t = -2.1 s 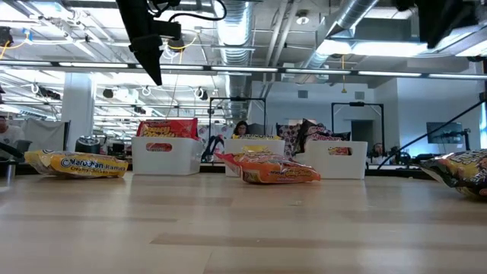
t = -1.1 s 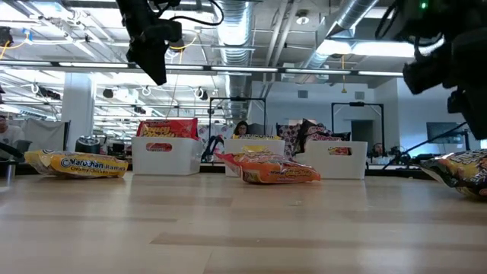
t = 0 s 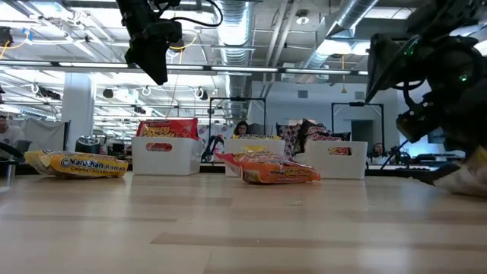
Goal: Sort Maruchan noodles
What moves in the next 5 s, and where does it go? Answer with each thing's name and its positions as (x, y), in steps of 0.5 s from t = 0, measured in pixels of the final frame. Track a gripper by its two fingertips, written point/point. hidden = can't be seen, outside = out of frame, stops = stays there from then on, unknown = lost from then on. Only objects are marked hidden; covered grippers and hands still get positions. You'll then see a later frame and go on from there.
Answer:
black Maruchan noodle packet: (481, 174) (472, 174) (437, 153) (393, 126) (349, 100) (337, 113) (333, 136) (323, 135) (326, 137) (331, 144) (336, 151)
robot's left gripper: (162, 84)/(166, 82) (162, 84)/(166, 82) (162, 84)/(166, 82) (162, 84)/(166, 82) (161, 84)/(165, 82) (161, 84)/(165, 82) (161, 84)/(165, 82) (161, 84)/(165, 82) (161, 84)/(165, 82) (153, 87)/(156, 84) (131, 85)/(134, 80)
robot's right gripper: outside (485, 171)/(485, 171) (431, 126)/(431, 126) (386, 95)/(386, 95) (345, 76)/(346, 76) (334, 95)/(334, 95) (326, 118)/(326, 118) (315, 116)/(316, 116) (321, 119)/(321, 119) (320, 122)/(324, 121) (319, 107)/(325, 107)

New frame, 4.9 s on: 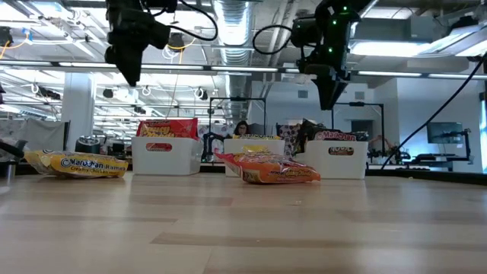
yellow Maruchan noodle packet: (78, 164) (78, 164) (78, 164) (78, 164) (78, 164) (80, 165) (87, 165) (111, 159) (123, 155) (125, 154) (127, 159)
robot's left gripper: (135, 85)/(138, 81) (87, 81)/(93, 69) (9, 78)/(3, 60) (84, 106)/(86, 103) (79, 135)/(86, 135) (77, 160)/(88, 161) (88, 162)/(92, 162) (107, 153)/(107, 153) (141, 119)/(141, 119) (133, 102)/(133, 102) (114, 134)/(112, 131)
robot's right gripper: (322, 110)/(328, 110) (319, 105)/(326, 105) (327, 106)/(333, 106) (324, 104)/(328, 104) (323, 103)/(327, 103) (323, 103)/(327, 103) (323, 103)/(327, 103) (321, 103)/(326, 103) (313, 83)/(317, 94) (304, 76)/(310, 90) (305, 76)/(312, 91)

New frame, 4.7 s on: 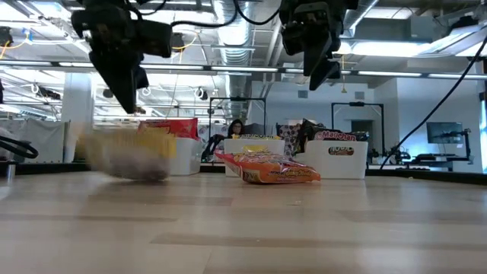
yellow Maruchan noodle packet: (126, 154) (127, 162) (127, 166) (144, 166) (156, 168) (143, 167) (157, 167) (157, 167) (157, 167) (157, 167) (163, 167)
robot's left gripper: (131, 111)/(131, 111) (107, 135)/(102, 127) (127, 146)/(123, 140) (136, 171)/(131, 168) (145, 175)/(144, 175) (154, 151)/(154, 151) (164, 125)/(164, 125) (116, 129)/(116, 129) (99, 148)/(99, 148) (114, 159)/(114, 159) (128, 185)/(128, 185)
robot's right gripper: (304, 76)/(310, 90) (303, 75)/(311, 90) (299, 75)/(306, 90) (296, 75)/(304, 89) (291, 76)/(301, 90) (289, 76)/(300, 90) (278, 57)/(287, 77) (237, 53)/(242, 78) (193, 88)/(200, 110) (185, 124)/(194, 141) (188, 134)/(199, 148)

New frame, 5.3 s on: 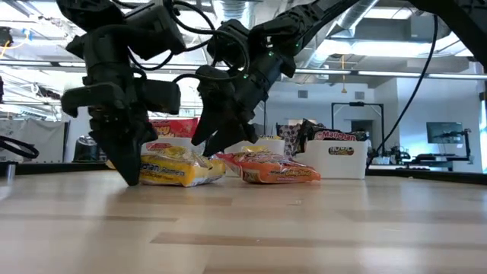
yellow Maruchan noodle packet: (169, 167) (185, 167) (188, 168) (190, 167) (191, 168) (201, 169) (219, 170) (223, 170) (220, 170) (221, 161) (235, 136)
orange Maruchan noodle packet: (271, 167) (273, 167) (274, 167) (275, 167) (275, 167) (276, 167) (278, 167) (282, 167) stops
robot's left gripper: (140, 183)/(140, 183) (162, 176)/(162, 176) (165, 175)/(165, 175) (174, 170)/(174, 170) (175, 168)/(175, 168) (170, 169)/(170, 169) (166, 172)/(166, 172) (171, 171)/(171, 171) (190, 161)/(190, 161) (192, 151)/(192, 151) (193, 111)/(193, 111)
robot's right gripper: (193, 141)/(205, 154) (195, 146)/(209, 157) (203, 160)/(217, 169) (207, 164)/(215, 170) (211, 167)/(211, 167) (211, 158)/(220, 166) (226, 151)/(242, 163) (229, 162)/(245, 171) (226, 177)/(240, 185) (224, 171)/(225, 171) (245, 128)/(246, 128)

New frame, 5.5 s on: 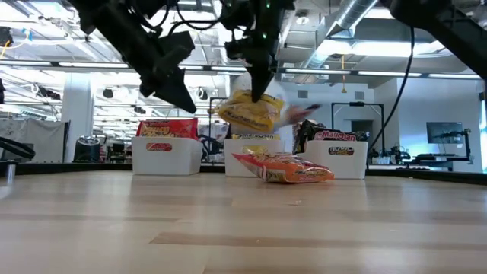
yellow Maruchan noodle packet: (250, 111) (254, 120) (258, 136) (259, 140) (258, 146) stops
robot's left gripper: (195, 109)/(195, 109) (192, 114)/(192, 114) (192, 115)/(192, 115) (192, 115)/(192, 115) (195, 107)/(195, 107) (181, 76)/(181, 76) (164, 79)/(164, 79) stops
robot's right gripper: (255, 102)/(255, 102) (256, 109)/(256, 108) (259, 125)/(259, 125) (261, 127)/(260, 125) (265, 111)/(267, 109) (272, 94)/(278, 98) (282, 96)/(286, 100) (342, 115)/(345, 116) (340, 112)/(350, 121) (306, 92)/(312, 104) (307, 100)/(309, 107)

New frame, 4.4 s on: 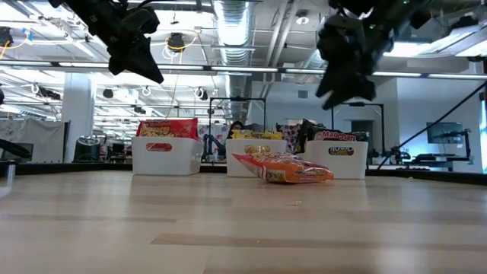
orange Maruchan noodle packet: (285, 167) (285, 167) (285, 167) (283, 168) (273, 168) (268, 167) (267, 167) (254, 155) (236, 126) (217, 95) (204, 73)
robot's left gripper: (163, 80)/(163, 80) (163, 80)/(163, 80) (163, 80)/(163, 80) (163, 80)/(163, 80) (162, 81)/(162, 81) (163, 80)/(163, 80) (161, 83)/(166, 76) (159, 85)/(169, 74) (158, 81)/(167, 67) (161, 68)/(168, 50) (164, 61)/(171, 42)
robot's right gripper: (316, 96)/(324, 109) (306, 98)/(309, 106) (303, 109)/(302, 113) (290, 143)/(290, 144) (283, 173)/(284, 172) (281, 175)/(281, 175) (271, 162)/(271, 162) (257, 145)/(257, 145) (222, 94)/(222, 94) (211, 67)/(211, 67) (208, 62)/(208, 63)

